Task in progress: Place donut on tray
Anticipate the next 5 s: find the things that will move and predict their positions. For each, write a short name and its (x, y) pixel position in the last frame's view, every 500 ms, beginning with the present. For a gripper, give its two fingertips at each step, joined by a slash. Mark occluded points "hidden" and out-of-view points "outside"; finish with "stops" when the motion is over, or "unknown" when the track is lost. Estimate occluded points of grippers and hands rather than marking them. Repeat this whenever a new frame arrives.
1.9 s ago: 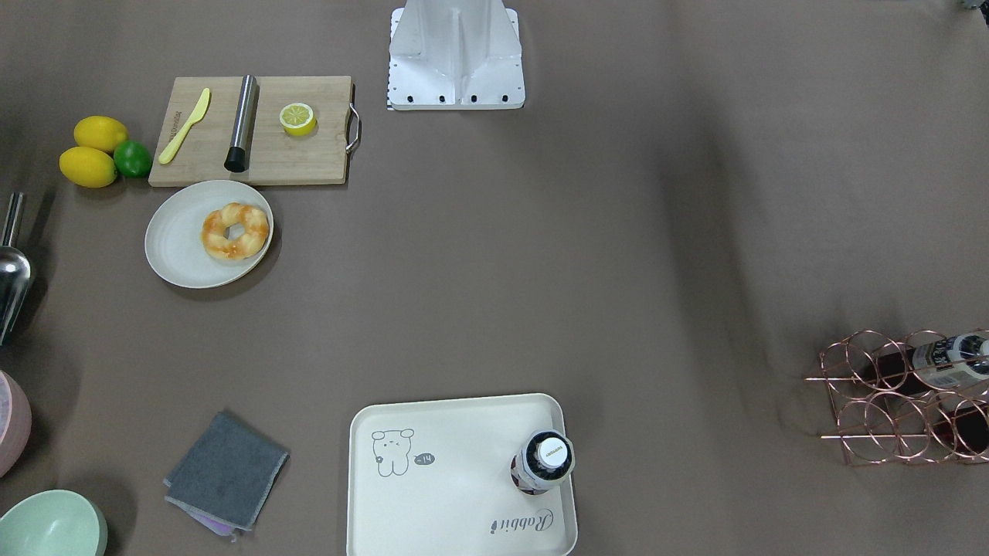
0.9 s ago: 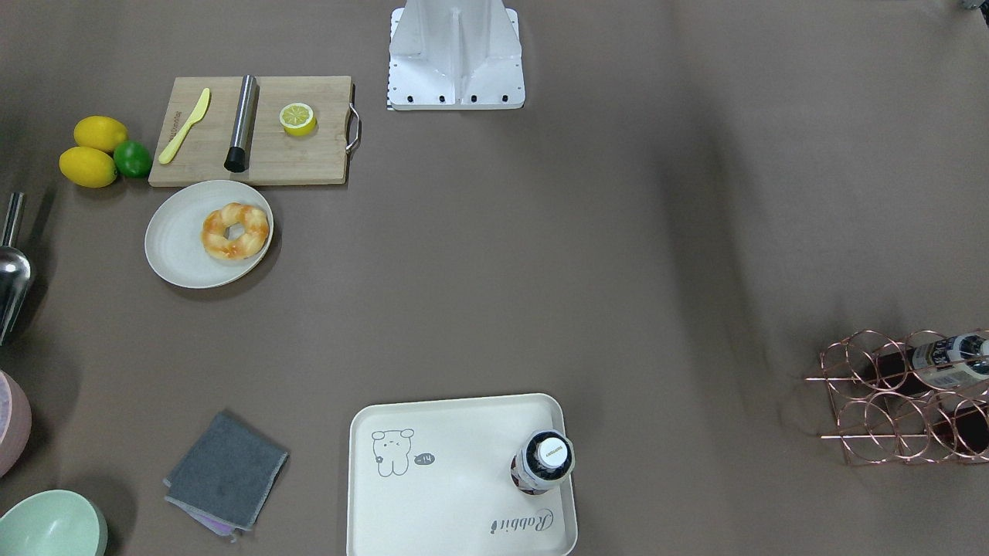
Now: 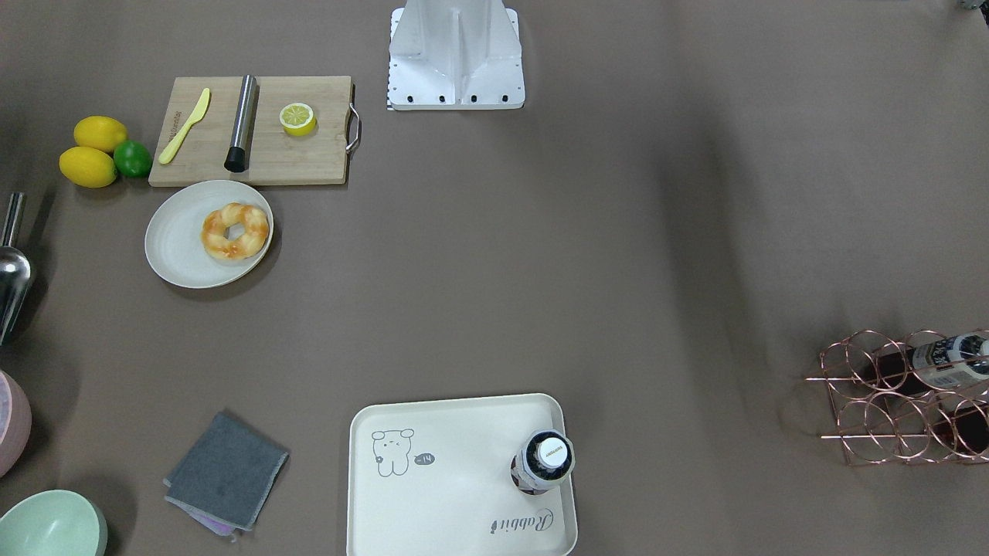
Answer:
white round plate: (209, 233) (209, 233) (209, 233) (209, 233) (209, 233) (209, 233) (209, 233) (209, 233) (214, 240) (237, 256) (264, 274)
golden donut: (235, 230) (235, 230) (235, 230) (235, 230) (235, 230) (235, 230) (235, 230) (235, 230) (239, 241) (261, 260) (289, 279)
black robot gripper: outside outside outside outside (81, 249)/(73, 232) (119, 244)/(112, 228) (158, 240)/(151, 224) (170, 241)/(165, 231) (164, 244)/(161, 238) (181, 255)/(178, 249) (206, 271)/(203, 265)

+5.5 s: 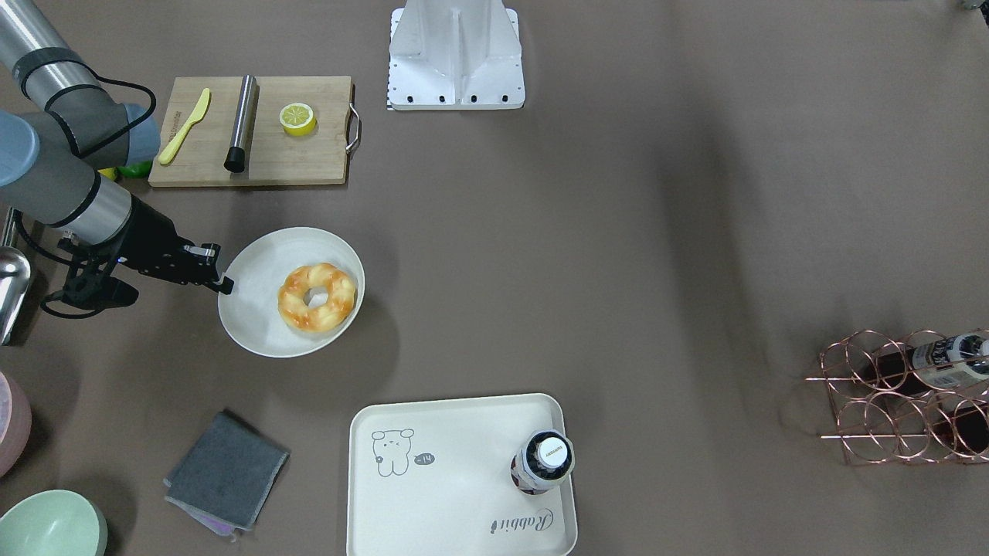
white round plate: (291, 292) (325, 344) (362, 404) (391, 443) (414, 467) (420, 476) stops
golden donut: (317, 298) (351, 350) (388, 411) (416, 452) (439, 476) (438, 487) (430, 493) stops
black robot gripper: (230, 287)/(227, 281) (262, 335)/(257, 329) (297, 387)/(296, 380) (328, 422)/(328, 414) (355, 443)/(355, 436) (370, 454)/(367, 442) (374, 457)/(368, 441) (327, 437)/(322, 422) (280, 418)/(275, 403) (253, 406)/(249, 392) outside

